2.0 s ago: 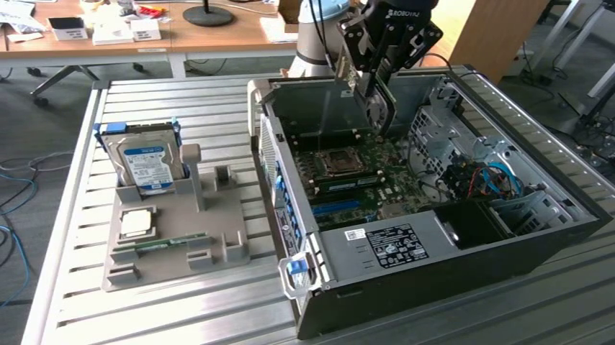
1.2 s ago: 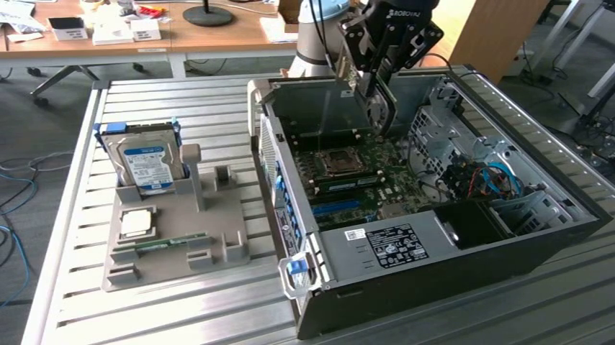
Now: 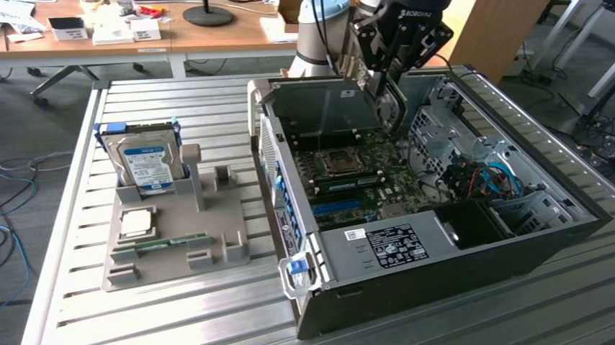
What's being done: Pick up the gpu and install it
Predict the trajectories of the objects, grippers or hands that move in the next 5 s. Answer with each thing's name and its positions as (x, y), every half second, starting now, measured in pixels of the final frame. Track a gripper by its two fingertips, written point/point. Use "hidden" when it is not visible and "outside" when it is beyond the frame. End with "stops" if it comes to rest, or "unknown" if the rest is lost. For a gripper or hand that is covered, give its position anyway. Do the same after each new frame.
graphics card with black fan: (379, 92) (385, 92) (388, 92) (389, 91) (389, 91) (390, 91) (393, 91) (399, 90) (405, 90) (411, 89) (417, 88)
gripper: (385, 90)/(374, 91) (391, 90)/(380, 91) (395, 90)/(384, 90) (397, 90)/(386, 90) (397, 90)/(386, 90) (397, 90)/(386, 90) (400, 89)/(389, 90) (405, 89)/(395, 89) (411, 88)/(401, 89) (417, 88)/(407, 88) (423, 87)/(413, 88)

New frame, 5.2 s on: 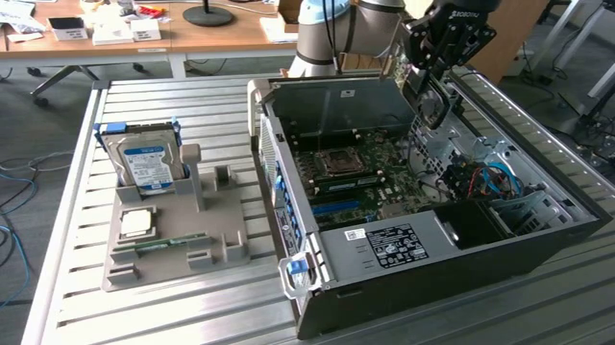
graphics card with black fan: (419, 88) (427, 87) (435, 86) (441, 85) (447, 84) stops
gripper: (426, 87)/(415, 87) (434, 86)/(424, 87) (441, 85)/(432, 86) (448, 85)/(438, 86) (453, 85)/(444, 85) (458, 84)/(449, 85) stops

